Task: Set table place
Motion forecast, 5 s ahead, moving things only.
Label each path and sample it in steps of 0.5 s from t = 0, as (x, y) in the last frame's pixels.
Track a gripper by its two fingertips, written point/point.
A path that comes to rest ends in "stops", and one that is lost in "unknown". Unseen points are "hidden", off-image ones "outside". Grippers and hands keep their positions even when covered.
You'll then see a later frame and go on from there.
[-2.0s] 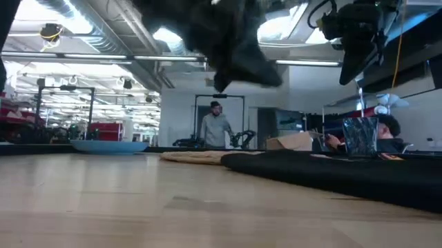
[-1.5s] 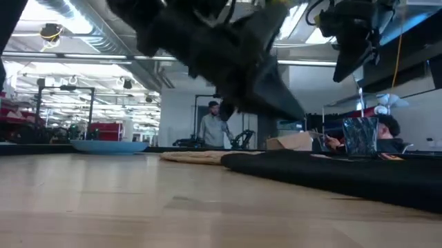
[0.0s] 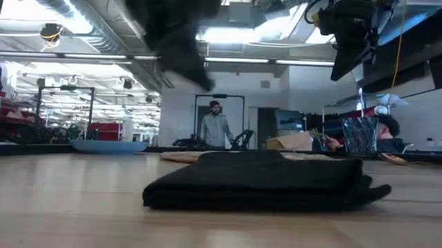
folded black cloth napkin: (261, 183) (261, 183) (261, 183) (261, 183) (250, 183) (196, 184) (142, 184) (88, 178) (63, 172) (51, 169) (50, 167)
left gripper: (212, 90)/(209, 87) (252, 103)/(249, 101) (276, 120)/(273, 119) (274, 126)/(271, 125) (258, 148)/(255, 147) (218, 158)/(214, 157) (177, 168)/(173, 167) (116, 166)/(111, 165) (69, 162)/(65, 161) (48, 159)/(44, 158) (48, 157)/(44, 156)
right gripper: (332, 80)/(336, 79) (325, 76)/(329, 76) (317, 63)/(321, 63) (312, 25)/(316, 25) (329, 27)/(332, 27) stops

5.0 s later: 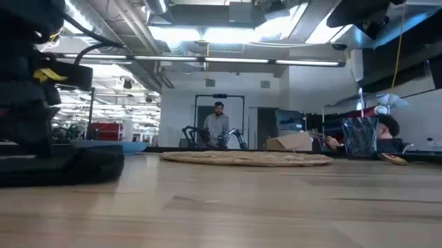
folded black cloth napkin: (50, 167) (66, 166) (73, 165) (73, 165) (73, 165) (73, 165) (73, 165) (73, 165) (73, 165) (71, 165) (66, 164)
left gripper: (48, 157)/(44, 156) (81, 156)/(77, 155) (110, 138)/(107, 137) (114, 120)/(111, 119) (115, 108)/(111, 107) (125, 92)/(122, 91) (130, 86)/(127, 86) (123, 104)/(119, 103) (116, 122)/(112, 121) (97, 141)/(93, 139) (61, 160)/(57, 159)

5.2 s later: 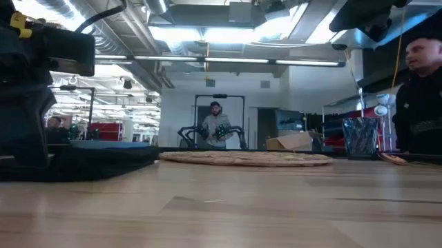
folded black cloth napkin: (64, 164) (62, 164) (61, 164) (60, 164) (58, 165) (56, 166) (58, 166) (59, 166) (58, 166) (55, 167) (54, 167)
round woven placemat: (246, 158) (246, 158) (246, 158) (250, 159) (256, 161) (262, 163) (299, 168) (314, 170) stops
left gripper: (47, 168)/(42, 167) (63, 160)/(59, 158) (97, 138)/(93, 137) (122, 112)/(118, 112) (133, 90)/(129, 89) (145, 67)/(141, 66) (134, 74)/(130, 73) (102, 126)/(98, 126) (96, 153)/(92, 151) (102, 144)/(98, 143) (114, 132)/(110, 131)
right gripper: (330, 30)/(334, 30) (315, 41)/(319, 41) (293, 85)/(296, 85) (282, 122)/(285, 121) (281, 139)/(286, 138) (281, 156)/(286, 155) (313, 161)/(318, 160) (325, 156)/(329, 156) (321, 149)/(325, 149) stops

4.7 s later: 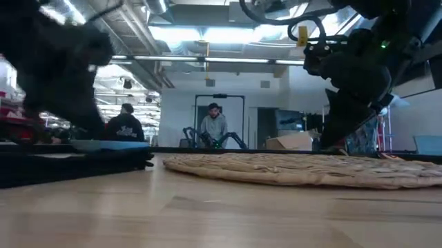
folded black cloth napkin: (54, 167) (54, 167) (58, 168) (65, 165) (72, 162) stops
round woven placemat: (314, 170) (314, 170) (314, 170) (314, 170) (314, 170) (314, 170) (314, 170) (307, 171) (301, 172) (304, 174) (304, 175)
left gripper: (106, 137)/(102, 136) (108, 150)/(103, 149) (120, 159)/(115, 158) (131, 157)/(126, 156) (140, 154)/(136, 154) (150, 149)/(146, 149) (154, 128)/(151, 127) (150, 106)/(147, 106) (144, 94)/(141, 93) (138, 94)/(135, 93) (121, 110)/(117, 109)
right gripper: (320, 148)/(325, 147) (320, 148)/(325, 147) (322, 149)/(326, 149) (324, 151)/(328, 150) (327, 152)/(331, 151) (323, 150)/(327, 149) (305, 140)/(310, 140) (291, 148)/(295, 148) (283, 159)/(288, 159) (284, 160)/(289, 160) (279, 153)/(284, 153)

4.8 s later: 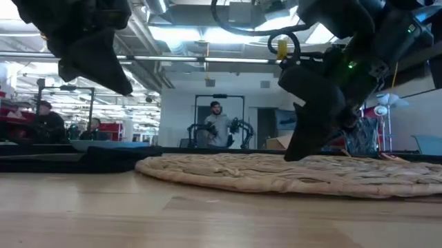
left gripper: (131, 94)/(127, 94) (106, 133)/(101, 132) (90, 162)/(85, 161) (115, 150)/(111, 149) (120, 111)/(116, 109) (15, 96)/(10, 94) outside outside outside outside outside
right gripper: (285, 161)/(290, 161) (271, 142)/(275, 142) (259, 127)/(263, 127) (259, 125)/(263, 124) (260, 109)/(264, 108) (260, 86)/(264, 86) stops

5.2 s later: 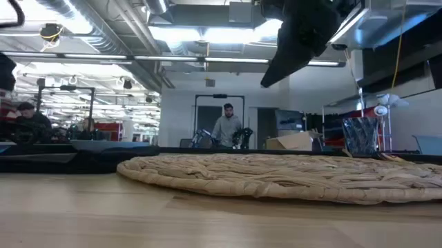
silver fork: hidden hidden hidden hidden hidden hidden hidden hidden (98, 131) (100, 137) (102, 144)
left gripper: outside outside outside outside outside outside outside outside (112, 132)/(107, 130) (112, 139)/(107, 137) (112, 146)/(108, 145)

